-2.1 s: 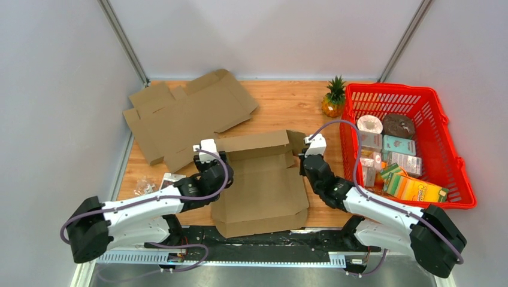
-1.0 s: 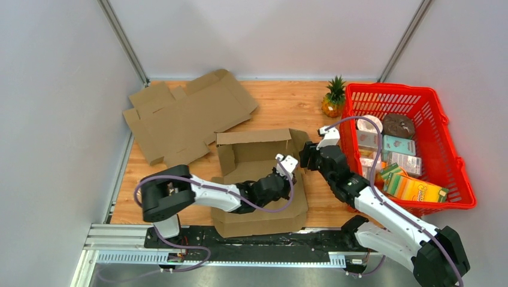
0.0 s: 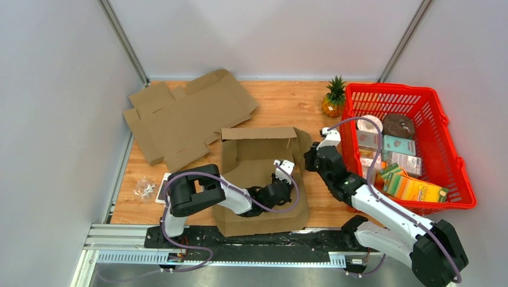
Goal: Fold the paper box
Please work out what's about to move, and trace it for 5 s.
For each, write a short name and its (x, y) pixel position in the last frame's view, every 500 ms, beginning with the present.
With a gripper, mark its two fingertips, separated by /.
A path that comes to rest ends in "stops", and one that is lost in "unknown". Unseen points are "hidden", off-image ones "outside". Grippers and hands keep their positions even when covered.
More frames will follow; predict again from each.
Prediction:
robot's left gripper: (294, 184)/(294, 184) (294, 182)/(294, 182) (293, 183)/(293, 183) (293, 182)/(293, 182) (293, 182)/(293, 182) (293, 182)/(293, 182) (292, 181)/(292, 181) (290, 179)/(290, 179) (290, 178)/(290, 178) (288, 179)/(288, 179) (272, 179)/(279, 183)
robot's right gripper: (305, 154)/(305, 154) (297, 162)/(300, 163) (308, 148)/(327, 149) (312, 144)/(331, 141) (295, 151)/(310, 144) (282, 151)/(296, 141) (278, 149)/(286, 143) (276, 147)/(282, 142) (269, 147)/(282, 137) (270, 146)/(273, 143) (278, 143)/(280, 142)

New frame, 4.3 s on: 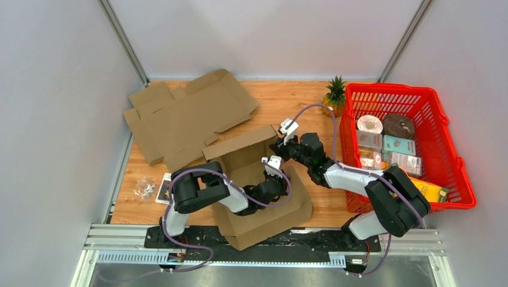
brown cardboard box: (256, 186) (263, 185) (269, 184) (271, 183) (272, 182) (271, 181) (268, 181) (267, 184) (267, 188) stops
robot's left gripper: (290, 177)/(290, 177) (278, 180)/(285, 184) (232, 175)/(242, 178) (212, 168)/(231, 168) (224, 159)/(231, 159) (227, 153)/(227, 153) (223, 155)/(223, 155) (226, 155)/(226, 155) (228, 157)/(230, 157) (218, 162)/(233, 162) (219, 167)/(230, 166)
robot's right gripper: (270, 145)/(273, 142) (274, 145)/(276, 143) (285, 140)/(288, 139) (286, 139)/(290, 138) (287, 140)/(290, 139) (288, 143)/(293, 141) (287, 140)/(288, 140) (280, 144)/(295, 141) (285, 155)/(308, 149) (291, 155)/(314, 150) (286, 157)/(301, 152)

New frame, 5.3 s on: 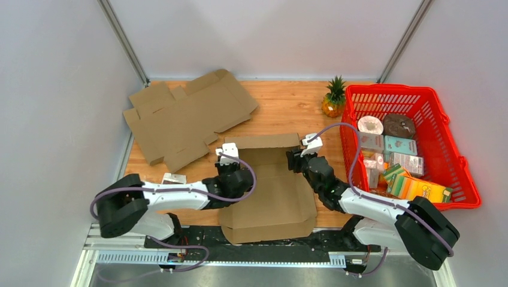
robot's left gripper: (228, 159)/(231, 158) (231, 156)/(231, 156) (232, 157)/(249, 153) (235, 155)/(255, 151) (229, 150)/(248, 157) (228, 159)/(249, 167) (214, 168)/(233, 173) (220, 152)/(232, 152) (227, 158)/(233, 158) (214, 156)/(229, 158) (213, 166)/(224, 168)
robot's right gripper: (287, 152)/(296, 150) (286, 150)/(297, 148) (282, 152)/(298, 148) (279, 153)/(300, 148) (277, 155)/(298, 149) (277, 158)/(299, 152) (287, 160)/(310, 153) (297, 140)/(311, 140) (293, 142)/(299, 141) (292, 145)/(310, 143) (290, 178)/(311, 171)

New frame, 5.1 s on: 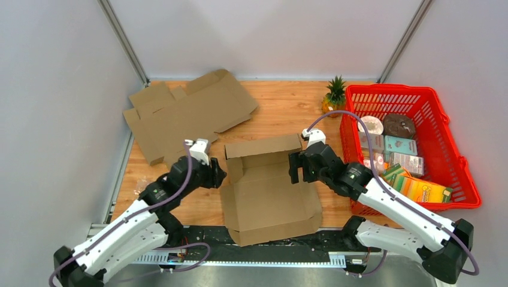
brown cardboard box: (269, 190) (266, 189) (262, 188) (260, 188) (258, 189) (257, 189) (255, 185) (255, 178) (253, 174) (250, 171) (247, 167)
robot's left gripper: (216, 171)/(226, 173) (224, 163)/(235, 165) (227, 160)/(232, 161) (222, 154)/(222, 154) (217, 166)/(229, 167) (248, 195)/(256, 210) (269, 211)/(274, 230) (275, 216)/(277, 236) (272, 216)/(272, 219) (281, 211)/(281, 211) (279, 160)/(279, 160)
robot's right gripper: (291, 172)/(312, 166) (290, 163)/(308, 161) (291, 151)/(300, 150) (286, 153)/(303, 151) (291, 196)/(310, 195) (292, 211)/(309, 213) (297, 218)/(298, 218) (298, 217)/(298, 217) (296, 214)/(297, 214) (304, 152)/(331, 153) (324, 152)/(354, 151)

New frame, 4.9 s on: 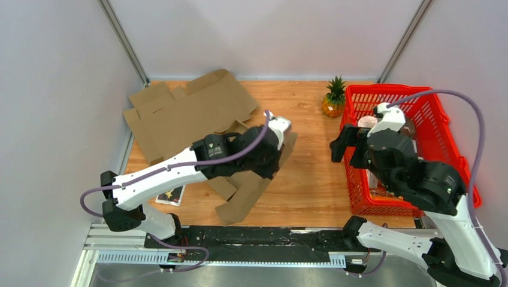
brown cardboard box: (248, 168) (244, 162) (250, 151) (255, 152) (260, 146) (261, 143) (262, 140) (265, 136) (265, 134) (262, 135) (260, 136)
robot's left gripper: (279, 169)/(279, 169) (271, 132)/(271, 132) (250, 111)/(250, 111) (247, 116)/(256, 106) (213, 140)/(232, 140) (220, 147)/(233, 147) (228, 160)/(229, 160) (230, 167)/(230, 167) (230, 166)/(230, 166) (229, 167)/(229, 167) (225, 166)/(234, 166)
robot's right gripper: (331, 143)/(361, 145) (293, 182)/(314, 173) (281, 176)/(302, 166) (300, 151)/(302, 150) (304, 136)/(304, 136) (301, 131)/(303, 130) (300, 136)/(325, 137) (297, 171)/(316, 172) (290, 163)/(298, 163) (292, 163)/(293, 163) (287, 168)/(296, 166)

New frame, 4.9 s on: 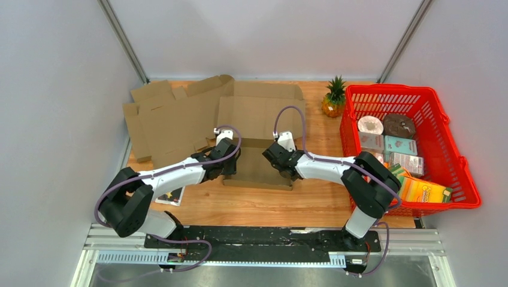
small clear bag of white parts: hidden (144, 189) hidden hidden (147, 189) (147, 187) (148, 189) hidden (170, 144) (237, 151) (239, 155)
robot's left gripper: (226, 166)/(233, 166) (219, 161)/(234, 161) (183, 176)/(199, 169) (152, 200)/(165, 183) (140, 201)/(144, 182) (138, 198)/(141, 180) (138, 195)/(140, 185) (125, 184)/(125, 183) (166, 141)/(166, 141) (232, 145)/(234, 143) (204, 115)/(218, 111)
robot's right gripper: (288, 167)/(296, 166) (276, 166)/(296, 161) (282, 176)/(301, 170) (279, 176)/(297, 170) (277, 176)/(295, 170) (276, 176)/(293, 170) (275, 176)/(293, 169) (275, 176)/(293, 169) (276, 176)/(293, 169) (278, 172)/(296, 167) (288, 110)/(310, 109)

